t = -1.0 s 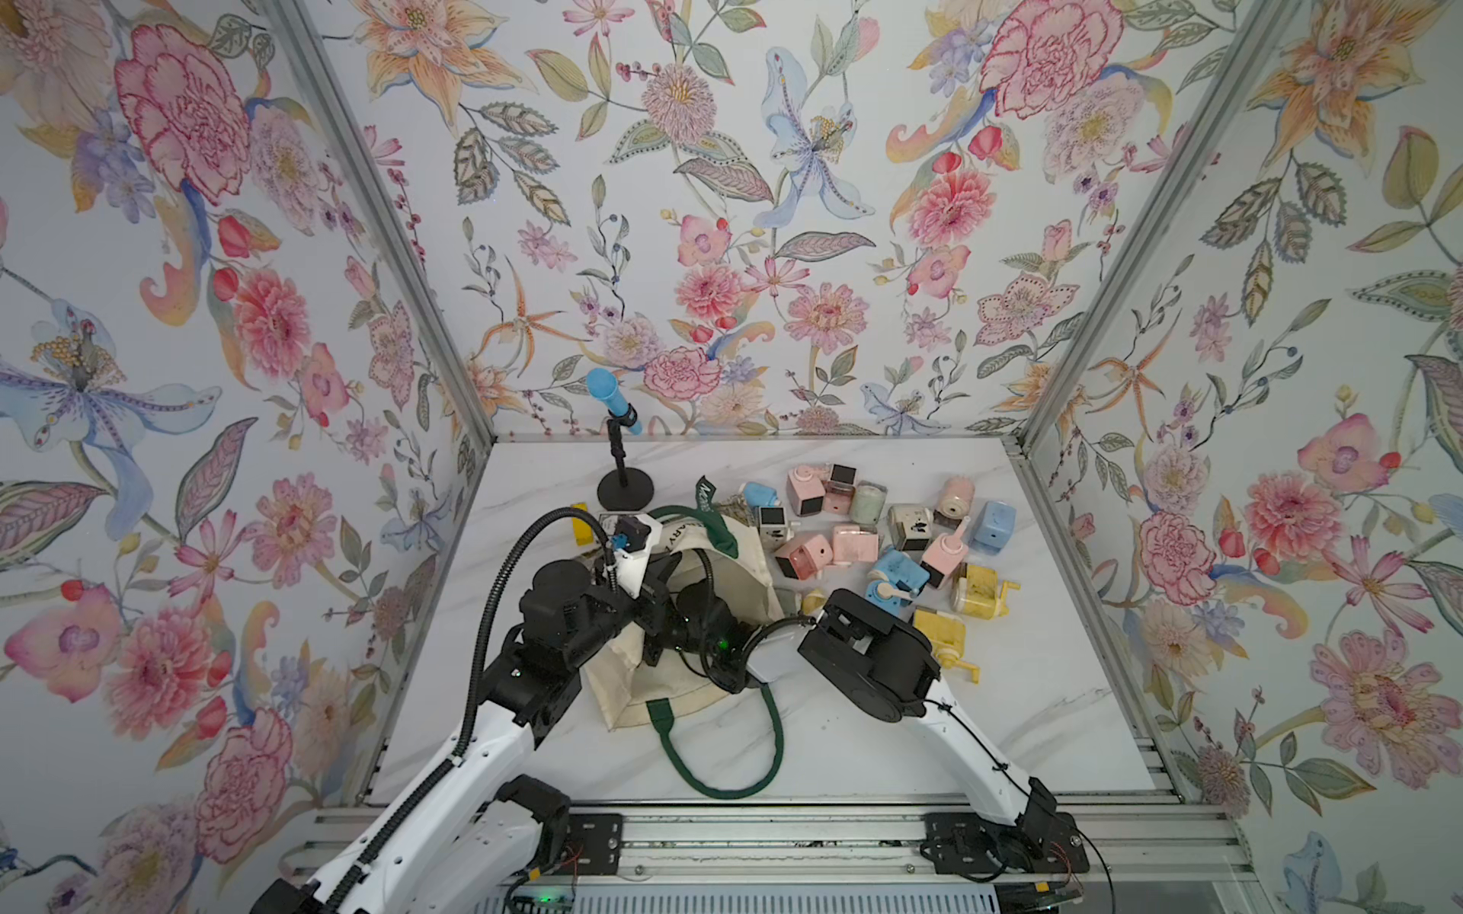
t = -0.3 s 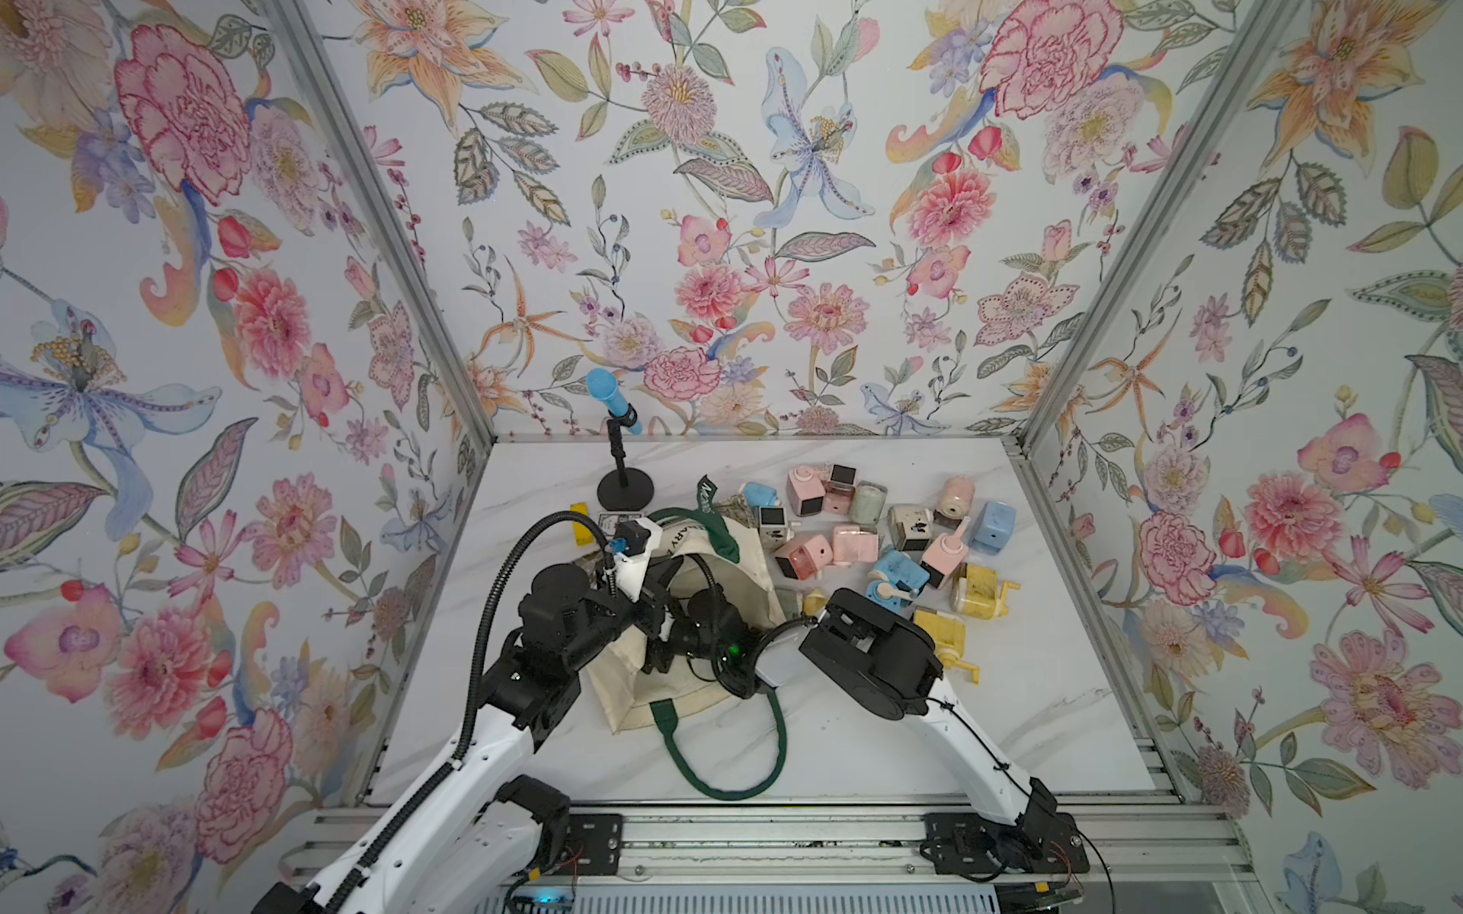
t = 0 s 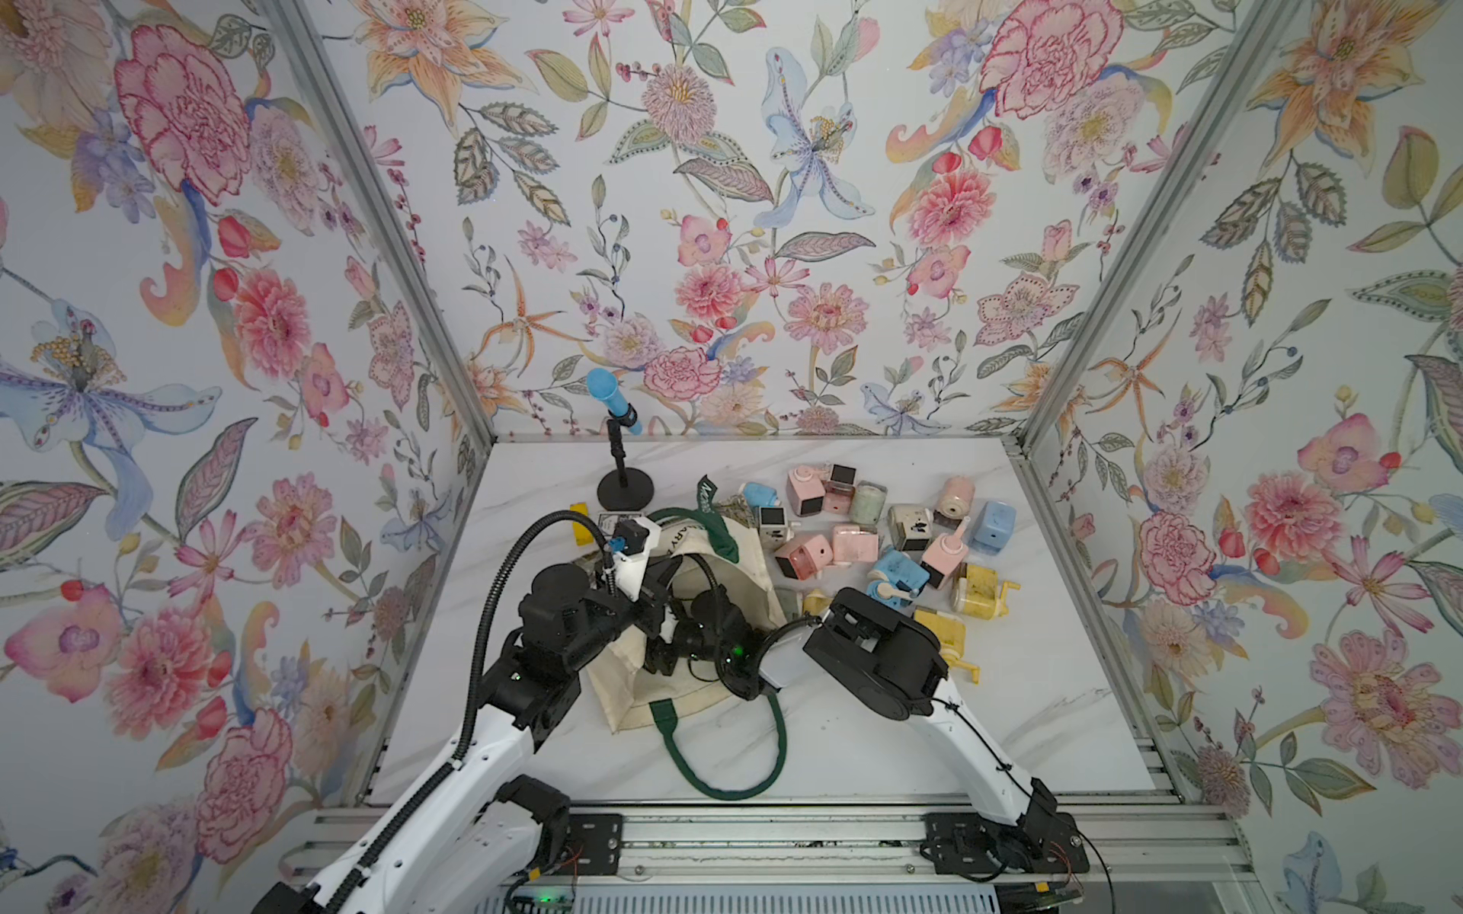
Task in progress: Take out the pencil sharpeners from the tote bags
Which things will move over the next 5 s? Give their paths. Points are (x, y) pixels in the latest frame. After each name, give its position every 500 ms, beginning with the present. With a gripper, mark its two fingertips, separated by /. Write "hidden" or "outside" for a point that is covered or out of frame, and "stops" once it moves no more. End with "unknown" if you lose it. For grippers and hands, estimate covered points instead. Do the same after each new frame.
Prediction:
cream tote bag with green handles: (681, 635) (680, 629) (676, 623) (674, 622) (672, 619) (669, 615) (665, 592) (657, 540) (650, 500) stops
pink pencil sharpener: hidden (670, 647) (736, 651) (809, 655) (831, 665) (829, 668) stops
robot's left gripper: (679, 557)/(680, 558) (665, 546)/(665, 547) (658, 542)/(659, 542) (651, 536)/(651, 536) (650, 537)/(650, 537) (648, 534)/(648, 534) (648, 513)/(648, 513) (651, 457)/(651, 457) (602, 434)/(602, 433) (588, 438)/(595, 432) (587, 441)/(601, 427)
robot's right gripper: (613, 646)/(626, 618) (660, 668)/(674, 639) (720, 700)/(735, 665) (822, 661)/(849, 643) (820, 696)/(847, 677) (797, 701)/(841, 669) (831, 669)/(881, 643) (856, 661)/(904, 641) (841, 671)/(892, 650) stops

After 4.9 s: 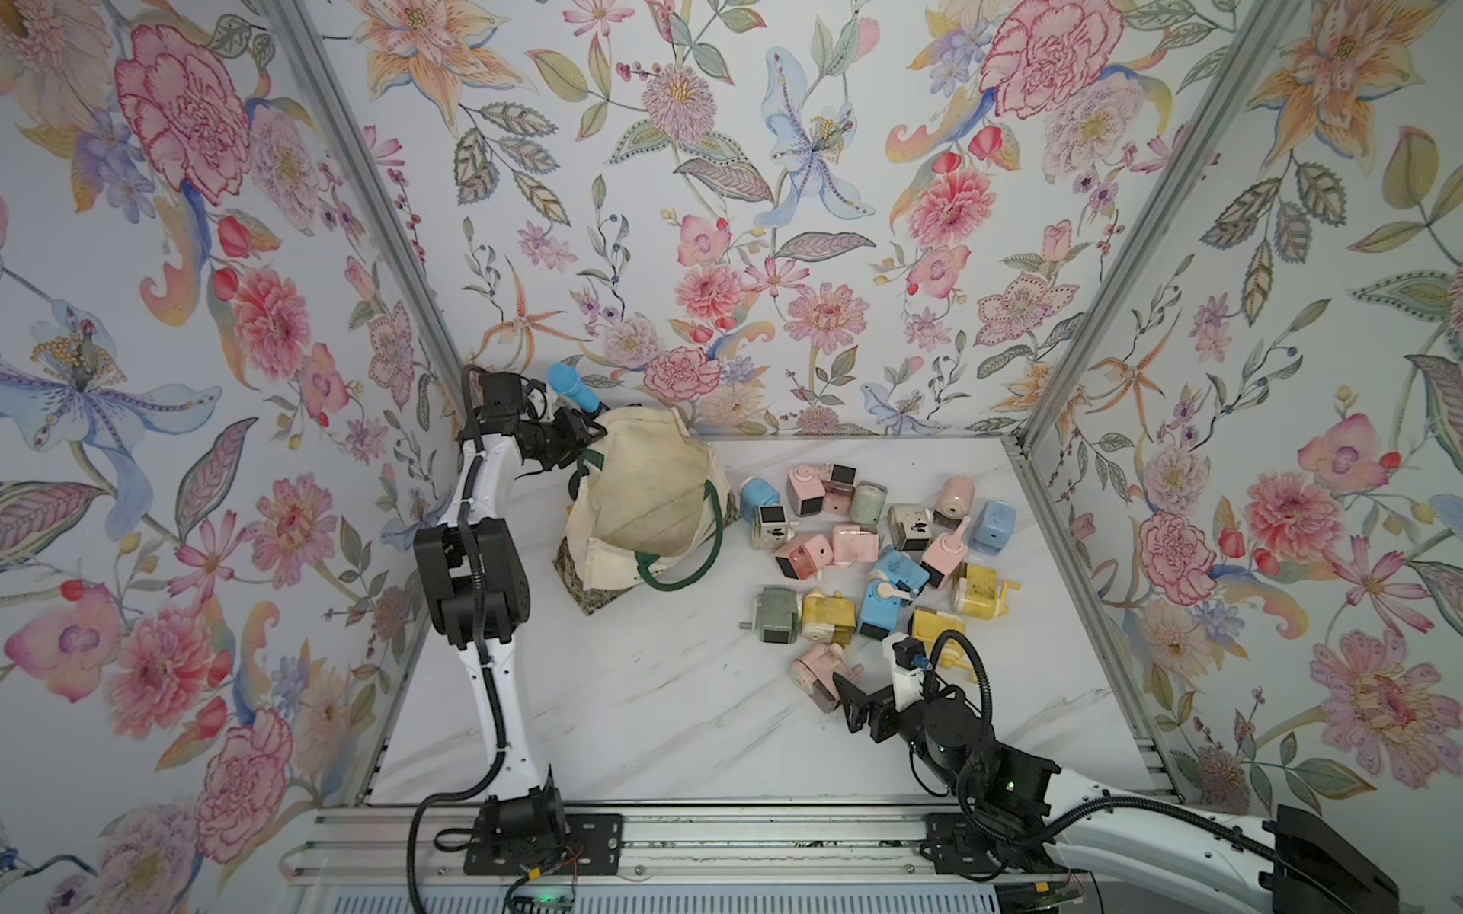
robot's left gripper: (588, 444)/(602, 430) (573, 453)/(590, 439) (574, 448)/(602, 428) (550, 423)/(584, 404) (527, 540)/(570, 532) (499, 609)/(552, 592) (474, 587)/(541, 571) (493, 583)/(556, 572) (513, 582)/(573, 576) (518, 569)/(578, 565) (518, 569)/(578, 565)
robot's right gripper: (835, 676)/(885, 653) (833, 680)/(883, 656) (823, 683)/(872, 657) (810, 689)/(858, 659) (825, 662)/(876, 637) (902, 612)/(968, 612) (973, 592)/(1040, 610) (954, 590)/(1016, 601) (946, 581)/(1007, 590) (947, 559)/(1007, 569) (947, 561)/(1007, 571)

